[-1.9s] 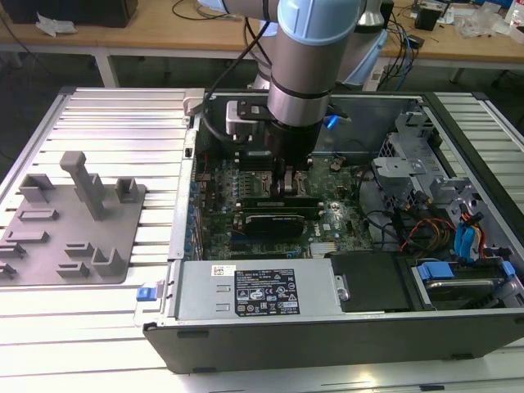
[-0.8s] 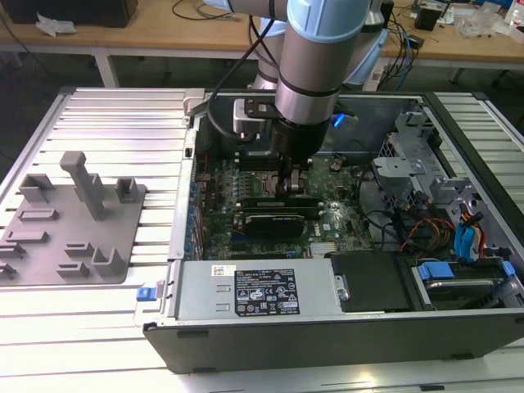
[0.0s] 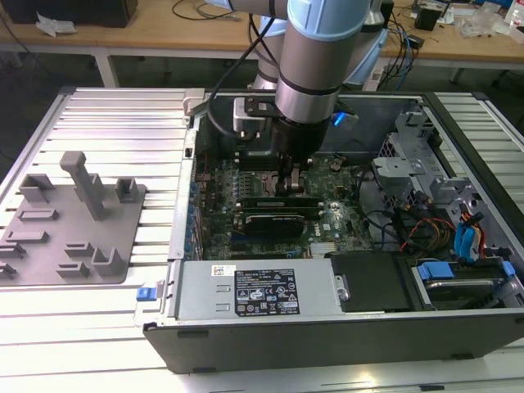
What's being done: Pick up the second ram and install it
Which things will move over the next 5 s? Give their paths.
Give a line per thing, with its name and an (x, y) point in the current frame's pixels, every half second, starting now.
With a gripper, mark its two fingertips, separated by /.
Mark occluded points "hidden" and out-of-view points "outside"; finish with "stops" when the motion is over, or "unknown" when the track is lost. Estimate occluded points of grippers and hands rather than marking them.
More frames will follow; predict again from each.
gripper: (275, 205)/(275, 205) (275, 205)/(275, 205) (275, 204)/(275, 204) (281, 204)/(281, 204) (307, 204)/(307, 204) (308, 206)/(308, 206) stops

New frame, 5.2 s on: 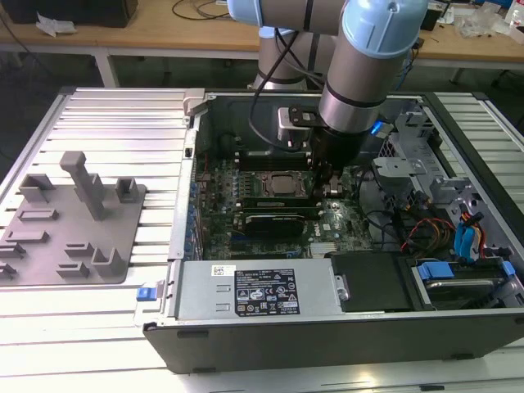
gripper: (307, 210)/(307, 210) (309, 204)/(309, 204) (299, 204)/(299, 204) (285, 204)/(285, 204) (271, 204)/(271, 204) (264, 205)/(264, 205) (260, 206)/(260, 206) (260, 208)/(260, 208) (260, 210)/(260, 210) (260, 207)/(260, 207) (262, 199)/(262, 199)

